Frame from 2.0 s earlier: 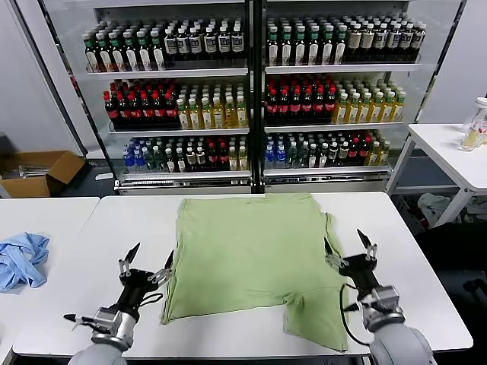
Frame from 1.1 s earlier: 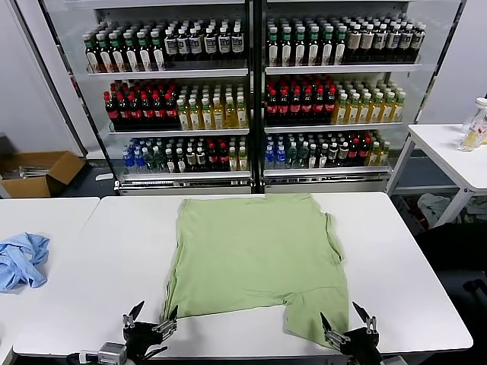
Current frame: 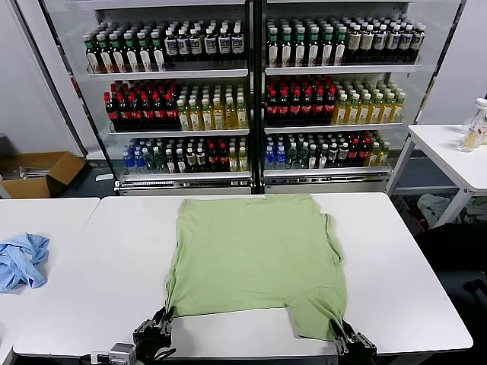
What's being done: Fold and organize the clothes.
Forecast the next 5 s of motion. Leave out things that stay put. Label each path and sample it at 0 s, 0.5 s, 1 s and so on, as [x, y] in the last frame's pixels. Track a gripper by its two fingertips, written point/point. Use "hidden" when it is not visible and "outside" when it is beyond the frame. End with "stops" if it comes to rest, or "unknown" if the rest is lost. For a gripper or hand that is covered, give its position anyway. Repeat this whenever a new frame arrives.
green polo shirt: [257, 261] [256, 261] [255, 265] [250, 280] [250, 266] [248, 253] [246, 250] stops
robot's left gripper: [168, 309]/[172, 310] [173, 309]/[175, 309] [163, 314]/[165, 314] [150, 327]/[152, 328] [158, 293]/[160, 293] [158, 268]/[159, 268] [159, 258]/[161, 258] [154, 259]/[164, 260] [141, 265]/[169, 267] [140, 279]/[166, 280] [152, 284]/[161, 285]
robot's right gripper: [338, 327]/[335, 328] [334, 317]/[331, 318] [334, 328]/[331, 329] [335, 327]/[333, 328] [332, 283]/[330, 284] [319, 263]/[317, 263] [316, 256]/[314, 256] [322, 258]/[310, 261] [336, 268]/[308, 275] [332, 280]/[309, 284] [323, 286]/[317, 287]

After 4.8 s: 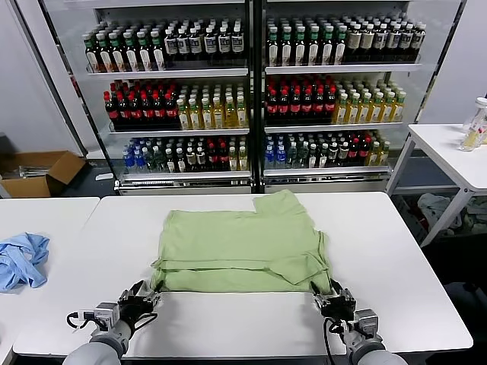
green polo shirt: [245, 248] [243, 251] [244, 268] [244, 273] [244, 278] stops
robot's left gripper: [147, 283]/[162, 284] [154, 288]/[156, 288] [149, 309]/[151, 309] [143, 314]/[154, 316] [138, 276]/[168, 282] [145, 244]/[173, 249] [152, 230]/[177, 235] [148, 228]/[172, 232] [150, 229]/[172, 233] [159, 233]/[170, 235] [165, 234]/[167, 234]
robot's right gripper: [326, 284]/[314, 286] [324, 289]/[322, 290] [332, 307]/[330, 307] [343, 305]/[330, 309] [352, 261]/[320, 267] [330, 225]/[302, 229] [312, 208]/[287, 210] [305, 205]/[281, 207] [301, 210]/[278, 212] [294, 212]/[281, 212] [290, 213]/[288, 213]

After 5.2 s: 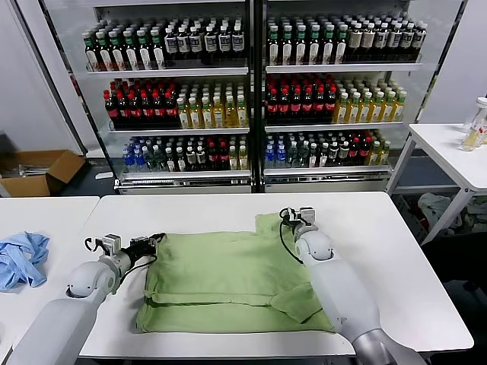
green polo shirt: [242, 280] [242, 281] [241, 288] [240, 293] [240, 295] [240, 297] [240, 297] [240, 297] [240, 297] [225, 296] [188, 294]
robot's left gripper: [163, 231]/[164, 231] [158, 233]/[159, 234] [157, 247]/[159, 247] [156, 259]/[158, 259] [156, 268]/[157, 269] [153, 274]/[158, 276] [138, 272]/[161, 277] [138, 288]/[168, 285] [151, 291]/[163, 289] [144, 282]/[146, 282] [77, 267]/[80, 267]
robot's right gripper: [292, 213]/[290, 213] [305, 219]/[303, 219] [311, 239]/[309, 239] [318, 257]/[316, 258] [324, 265]/[322, 265] [325, 272]/[319, 274] [344, 265]/[319, 270] [350, 264]/[318, 270] [351, 265]/[319, 271] [352, 261]/[320, 267] [351, 257]/[319, 263]

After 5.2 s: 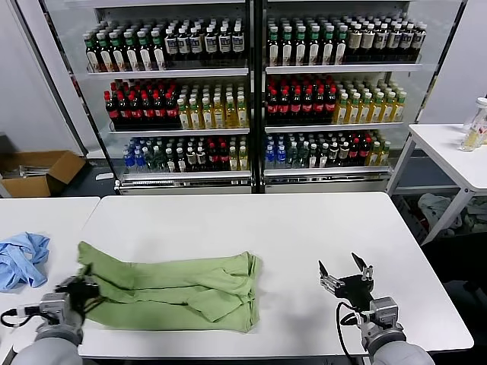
green polo shirt: [170, 294] [187, 294] [204, 294] [207, 294] [207, 294] [207, 294] [208, 294] [169, 290] [150, 284] [161, 278] [210, 285]
robot's left gripper: [98, 263]/[100, 262] [188, 269]/[190, 269] [225, 268]/[231, 267] [197, 259]/[221, 259] [143, 281]/[175, 280] [146, 287]/[168, 286] [164, 288]/[168, 287] [133, 269]/[134, 269] [76, 241]/[78, 241] [201, 258]/[202, 258] [253, 252]/[255, 252]
robot's right gripper: [352, 257]/[320, 263] [353, 258]/[321, 264] [351, 258]/[319, 264] [346, 252]/[314, 259] [347, 249]/[315, 256] [346, 250]/[314, 257] [345, 251]/[313, 258] [344, 247]/[312, 255] [347, 243]/[315, 250] [351, 246]/[318, 253] [351, 246]/[318, 253]

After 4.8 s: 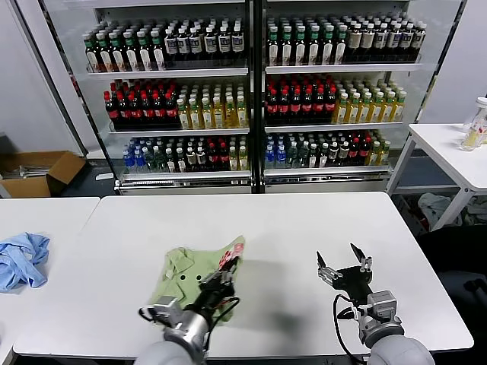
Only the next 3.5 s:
green polo shirt: [198, 284] [228, 286] [229, 286] [228, 286] [226, 286] [262, 275] [271, 278] [272, 278]
robot's left gripper: [237, 256]/[239, 256] [254, 243]/[266, 242] [182, 235]/[212, 239] [149, 240]/[182, 245] [144, 240]/[178, 245] [152, 234]/[186, 242] [159, 223]/[192, 236] [157, 211]/[192, 224]
robot's right gripper: [351, 247]/[318, 254] [350, 246]/[317, 253] [311, 264]/[281, 269] [280, 279]/[261, 282] [270, 274]/[267, 275] [305, 258]/[303, 258] [329, 259]/[314, 262] [358, 236]/[326, 242]

